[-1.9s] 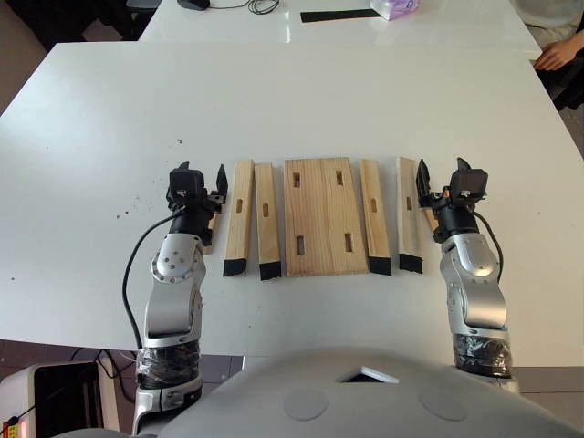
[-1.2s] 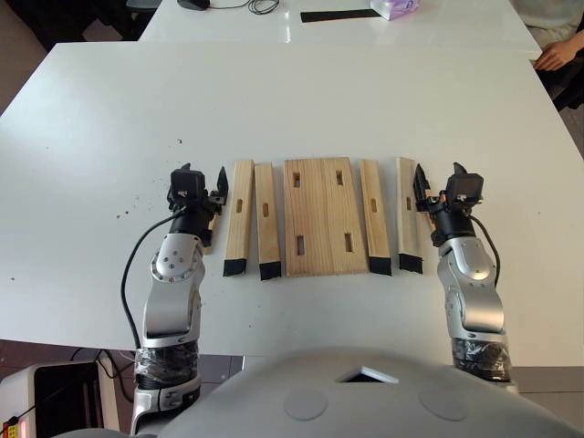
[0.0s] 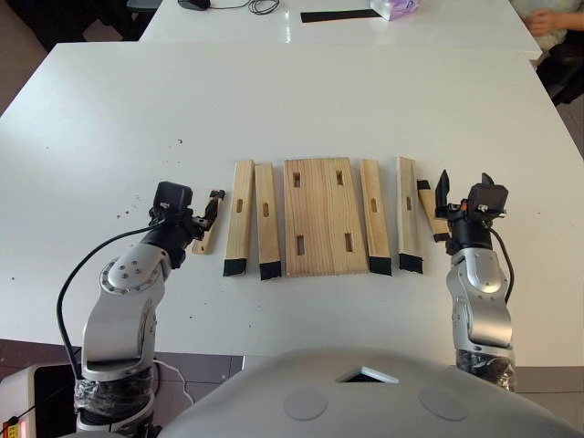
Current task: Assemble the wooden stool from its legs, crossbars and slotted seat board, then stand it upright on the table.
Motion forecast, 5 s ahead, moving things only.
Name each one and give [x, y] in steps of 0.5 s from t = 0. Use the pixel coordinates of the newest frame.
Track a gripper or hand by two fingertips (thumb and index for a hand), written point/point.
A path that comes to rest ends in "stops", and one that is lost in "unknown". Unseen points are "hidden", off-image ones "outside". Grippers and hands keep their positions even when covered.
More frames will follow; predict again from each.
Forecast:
short wooden crossbar with one black tip: [209, 222] [209, 222] [209, 222] [225, 162] [242, 103] [288, 68] [344, 116] [368, 154] [371, 155] [379, 156] [410, 157]
left gripper: [183, 192]/[218, 196] [184, 210]/[219, 214] [185, 222]/[216, 225] [204, 168]/[232, 174] [222, 115]/[247, 123] [269, 83]/[290, 97] [317, 133]/[332, 152] [339, 166]/[350, 188] [340, 168]/[351, 191] [337, 169]/[348, 192] [318, 163]/[334, 186]
right gripper: [444, 170]/[483, 172] [443, 172]/[481, 175] [440, 172]/[477, 173] [437, 156]/[473, 154] [433, 141]/[469, 135] [412, 121]/[443, 109] [387, 133]/[379, 97] [352, 163]/[342, 126] [351, 168]/[344, 140] [357, 171]/[353, 151] [392, 168]/[394, 151]
person's hand: [531, 13]/[525, 23] [518, 2]/[514, 9] outside outside outside outside outside outside outside outside outside

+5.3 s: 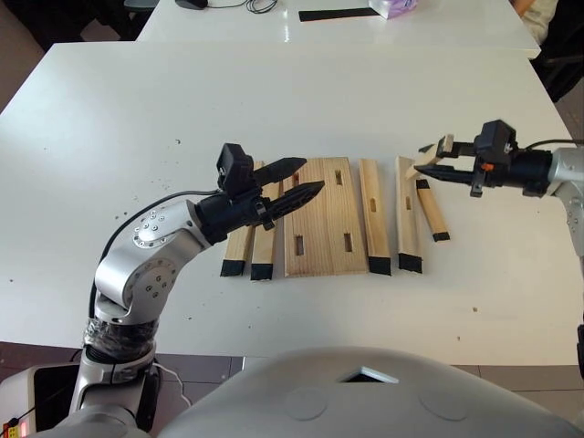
short wooden crossbar with one black tip: [429, 158] [429, 188] [427, 193] [424, 198] [412, 197] [412, 201] [414, 194] [414, 193] [416, 191] stops
pale wooden stool leg: [408, 214] [408, 214] [406, 219] [405, 224] [400, 228] [401, 229] [401, 224] [402, 223] stops
left gripper: [307, 160]/[325, 183] [313, 166]/[331, 187] [315, 167]/[333, 189] [317, 169]/[334, 191] [322, 171]/[339, 193] [321, 172]/[339, 193] [321, 170]/[339, 192] [320, 167]/[339, 189] [319, 166]/[337, 186] stops
right gripper: [413, 167]/[418, 151] [416, 194]/[416, 181] [414, 201]/[416, 185] [412, 207]/[416, 190] [399, 203]/[401, 189] [399, 208]/[401, 193] [401, 201]/[402, 187] [397, 220]/[401, 203] [403, 177]/[411, 156] [405, 135]/[416, 110] [383, 126]/[394, 100]

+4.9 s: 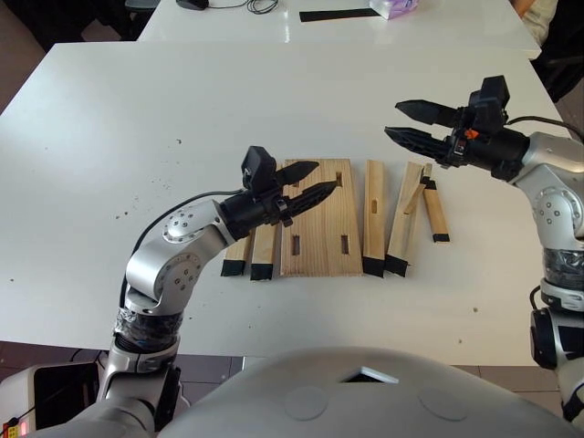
left gripper: [319, 163]/[338, 183] [320, 162]/[339, 182] [318, 164]/[337, 183] [316, 165]/[334, 183] [311, 166]/[330, 183] [311, 169]/[331, 186] [302, 176]/[323, 192] [293, 183]/[315, 198] [294, 182]/[316, 196] [297, 180]/[319, 194] [298, 180]/[319, 195]
right gripper: [384, 129]/[395, 105] [376, 113]/[389, 82] [374, 144]/[385, 115] [376, 166]/[386, 136] [384, 242]/[389, 217] [400, 253]/[402, 227] [400, 243]/[417, 225] [401, 234]/[431, 223] [399, 233]/[428, 224] [393, 241]/[424, 234] [398, 234]/[422, 230]

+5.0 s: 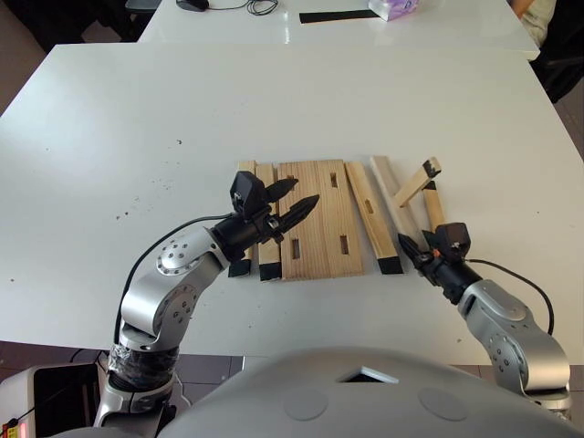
short wooden crossbar with one black tip: [417, 183] [458, 76] [462, 36] [450, 49] [440, 66] [430, 90] [398, 109] [346, 147] [325, 213] [329, 222] [318, 213]
pale wooden stool leg: [400, 209] [398, 114] [369, 85] [340, 105] [326, 121] [319, 142] [301, 146] [266, 159] [259, 211] [262, 219] [256, 212]
left gripper: [298, 180]/[319, 195] [286, 127]/[309, 143] [292, 95]/[317, 116] [316, 101]/[341, 130] [337, 110]/[354, 139] [349, 119]/[357, 145] [327, 125]/[335, 150] [293, 145]/[300, 173] [285, 198]/[287, 228] [289, 206]/[290, 238] [280, 200]/[284, 227]
right gripper: [398, 234]/[422, 230] [406, 167]/[432, 153] [403, 158]/[422, 132] [400, 183]/[410, 151] [394, 197]/[399, 165] [384, 213]/[387, 180] [394, 214]/[398, 184] [415, 206]/[421, 183] [419, 207]/[424, 183] [413, 210]/[422, 184] [413, 209]/[422, 184]

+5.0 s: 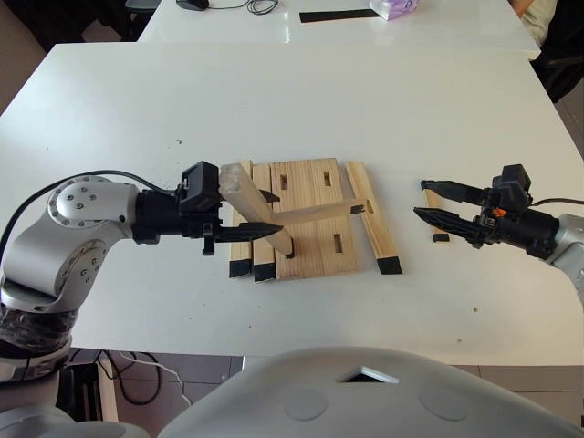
short wooden crossbar with one black tip: [318, 213] [326, 233] [335, 214] stops
pale wooden stool leg: [256, 212] [265, 229] [276, 211] stops
slotted wooden stool leg: [242, 218] [242, 218] [242, 218] [242, 218] [242, 218] [237, 215] [229, 211] [228, 211] [231, 155] [249, 9] [351, 40]
slotted wooden seat board: [310, 218] [315, 218] [324, 209] stops
left gripper: [280, 200]/[284, 227] [291, 218]/[292, 248] [299, 199]/[302, 227] [288, 203]/[291, 240] [254, 213]/[265, 240] [224, 231]/[247, 246] [207, 228]/[229, 242] [210, 221]/[230, 232] [212, 170]/[236, 179] [221, 30]/[255, 57] [287, 89]/[317, 136]
right gripper: [413, 209]/[422, 184] [411, 208]/[422, 184] [403, 213]/[414, 187] [402, 213]/[414, 187] [410, 218]/[424, 194] [416, 220]/[432, 197] [412, 220]/[429, 198] [409, 218]/[426, 196] [422, 189]/[438, 166] [472, 97]/[476, 67] [442, 80]/[417, 35]

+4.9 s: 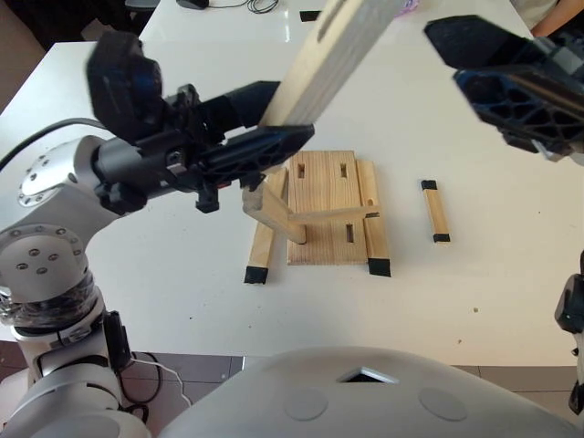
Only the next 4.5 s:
short wooden crossbar with one black tip: [337, 215] [337, 215] [337, 215] [335, 214] [332, 216] [330, 216] [328, 217] [327, 217] [326, 220] [325, 224]
pale wooden stool leg: [275, 214] [275, 214] [275, 214] [274, 214] [269, 212] [267, 212] [265, 212] [264, 212] [263, 213] [260, 216]
slotted wooden stool leg: [345, 32] [376, 71] [392, 97] [392, 107] [399, 69] [401, 84] [401, 134] [401, 184] [400, 209] [397, 217]
left gripper: [283, 83]/[315, 129] [301, 115]/[328, 163] [316, 134]/[339, 183] [318, 140]/[339, 187] [312, 82]/[334, 126] [303, 88]/[320, 131] [290, 138]/[301, 178] [277, 187]/[281, 226] [273, 208]/[274, 243] [276, 210]/[276, 240]
right gripper: [454, 76]/[424, 27] [394, 99]/[388, 66] [389, 115]/[361, 62] [379, 126]/[362, 84] [381, 81]/[374, 41] [381, 96]/[378, 58] [377, 150]/[377, 116] [374, 205]/[376, 173] [372, 231]/[374, 201] [371, 240]/[372, 210]

